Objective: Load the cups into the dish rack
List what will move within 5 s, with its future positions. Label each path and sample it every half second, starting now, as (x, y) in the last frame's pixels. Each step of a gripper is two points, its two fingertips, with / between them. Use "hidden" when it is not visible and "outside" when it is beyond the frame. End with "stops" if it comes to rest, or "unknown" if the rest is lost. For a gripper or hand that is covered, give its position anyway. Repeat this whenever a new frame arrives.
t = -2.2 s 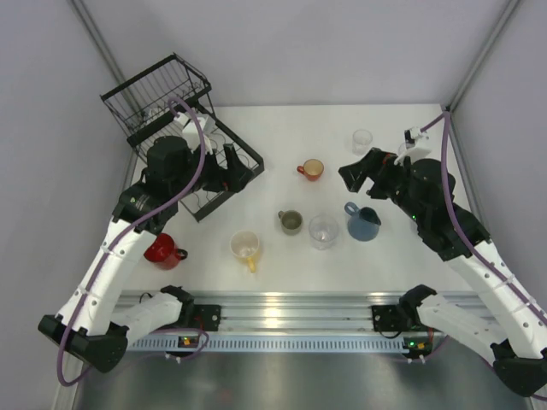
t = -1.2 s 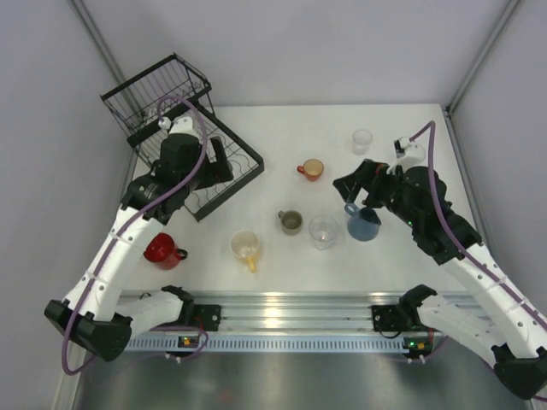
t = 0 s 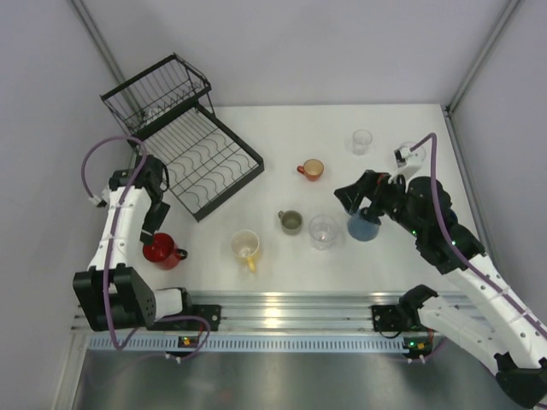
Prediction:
red mug: (163, 252) (163, 252) (163, 252) (161, 252) (157, 248) (156, 219) (192, 178) (211, 151) (217, 142) stops
robot's left gripper: (148, 245)/(158, 225) (153, 250)/(162, 232) (156, 250)/(164, 233) (160, 242)/(161, 242) (157, 231)/(157, 230) (154, 203)/(155, 202) (192, 168)/(192, 167) (199, 138)/(199, 137) (207, 139)/(207, 139) stops
robot's right gripper: (336, 190)/(362, 189) (338, 190)/(365, 189) (337, 191)/(363, 190) (337, 192)/(364, 190) (336, 195)/(362, 191) (328, 197)/(352, 192) (295, 179)/(310, 179) (253, 179)/(262, 178) (230, 169)/(237, 168) (223, 167)/(227, 166) (223, 164)/(224, 164)

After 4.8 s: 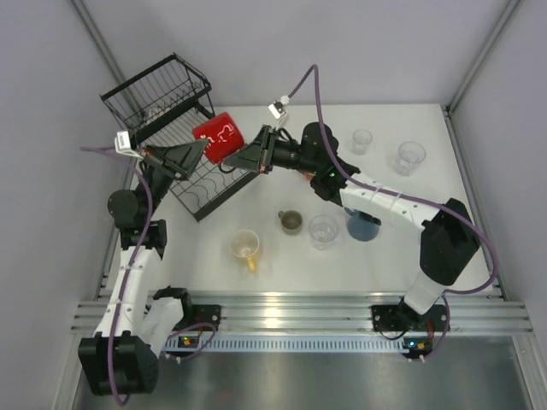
red mug: (219, 138) (222, 143) (228, 133) (234, 119) (230, 139) (229, 145) (228, 150) stops
robot's left gripper: (207, 139)/(207, 138) (212, 148)/(209, 144) (205, 162)/(210, 152) (181, 184)/(196, 164) (178, 214)/(195, 193) (179, 216)/(196, 196) (180, 216)/(196, 195) (179, 216)/(195, 195) (179, 216)/(195, 195) (179, 216)/(196, 195) (186, 212)/(204, 196)
robot's right gripper: (223, 163)/(224, 163) (227, 165)/(228, 165) (236, 155)/(238, 155) (237, 137)/(240, 136) (239, 155)/(242, 154) (236, 162)/(238, 161) (236, 164)/(239, 163) (237, 166)/(240, 164) (237, 167)/(241, 165) (234, 165)/(241, 161) (241, 152)/(249, 148)

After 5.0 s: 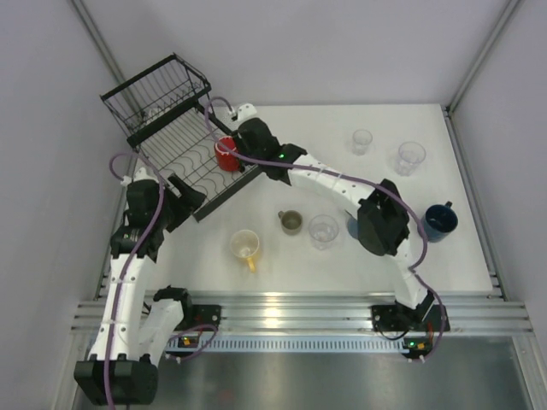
yellow mug: (245, 249) (245, 249) (245, 249) (245, 249) (252, 228) (260, 201) (268, 177) (276, 171) (282, 165) (278, 167) (271, 178)
robot's left gripper: (186, 212)/(204, 196) (197, 213)/(216, 200) (200, 213)/(221, 202) (197, 213)/(218, 202) (198, 215)/(219, 204) (203, 208)/(222, 198) (214, 183)/(228, 177) (230, 188)/(233, 181) (261, 205)/(259, 203) (282, 200)/(281, 204) (280, 195)/(279, 200)
robot's right gripper: (241, 152)/(249, 148) (257, 175)/(264, 171) (241, 224)/(250, 217) (245, 238)/(255, 230) (253, 241)/(255, 239) (256, 232)/(257, 232) (282, 165)/(283, 165) (284, 162)/(285, 162) (300, 155)/(300, 155) (293, 156)/(294, 156) (280, 173)/(281, 172)

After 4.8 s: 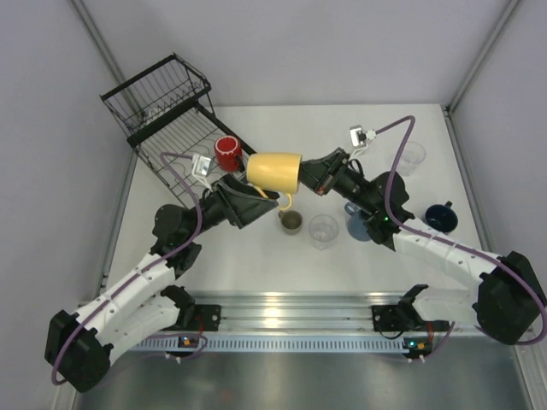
yellow mug: (274, 174) (265, 184) (265, 181) (266, 177) hidden hidden hidden hidden hidden hidden hidden
robot's left gripper: (279, 193)/(277, 201) (282, 203)/(280, 205) (280, 206)/(280, 206) (281, 202)/(282, 202) (263, 185)/(266, 185) (210, 179)/(214, 178) (197, 180)/(201, 179) (205, 183)/(208, 181) (210, 184)/(213, 182) (212, 187)/(215, 185) (210, 185)/(219, 178)
robot's right gripper: (286, 165)/(286, 165) (279, 176)/(279, 175) (272, 175)/(272, 174) (274, 183)/(280, 177) (296, 202)/(308, 194) (324, 210)/(345, 200) (333, 212)/(355, 201) (337, 214)/(361, 203) stops

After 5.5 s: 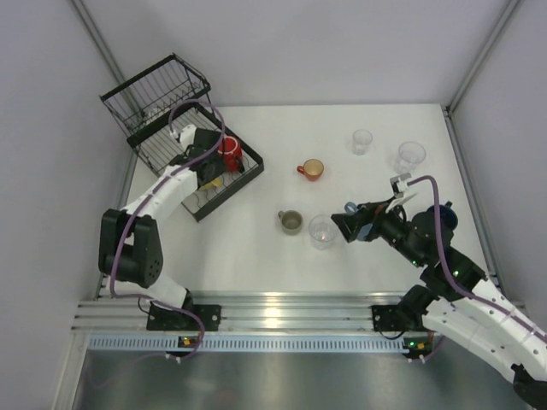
robot's left gripper: (209, 175)/(219, 169) (195, 170)/(203, 166) (177, 177)/(177, 177) (187, 176)/(187, 176) (181, 172)/(181, 172) (206, 175)/(225, 166) (229, 199)/(243, 195) (229, 199)/(242, 194) (219, 187)/(233, 181) (219, 186)/(233, 180) (228, 194)/(241, 189)
robot's right gripper: (333, 214)/(358, 205) (331, 214)/(357, 207) (331, 215)/(357, 208) (331, 213)/(358, 206) (328, 209)/(357, 203) (325, 202)/(347, 196) (331, 200)/(346, 197) (326, 214)/(338, 210) (312, 195)/(323, 191) (379, 164)/(391, 166) (373, 185)/(385, 186)

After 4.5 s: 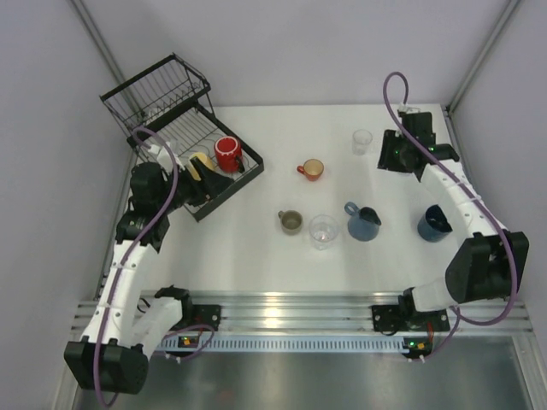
light blue mug: (362, 223) (362, 223) (362, 223) (362, 223) (360, 222) (356, 217) (351, 205) (342, 188) (332, 171) (355, 175) (351, 190)
robot's left gripper: (219, 186)/(233, 180) (228, 194)/(241, 189) (229, 195)/(242, 188) (226, 189)/(239, 182) (224, 180)/(236, 174) (224, 180)/(236, 174) (239, 172)/(249, 170) (264, 165)/(273, 166) (274, 147)/(282, 148) (270, 150)/(281, 150) (255, 169)/(269, 168)
robot's right gripper: (379, 164)/(391, 166) (373, 186)/(385, 186) (368, 202)/(382, 200) (365, 212)/(378, 209) (366, 215)/(375, 213) (368, 212)/(371, 211) (366, 188)/(368, 188) (355, 167)/(357, 168) (341, 163)/(342, 163) (372, 173)/(374, 173) (370, 190)/(372, 190)

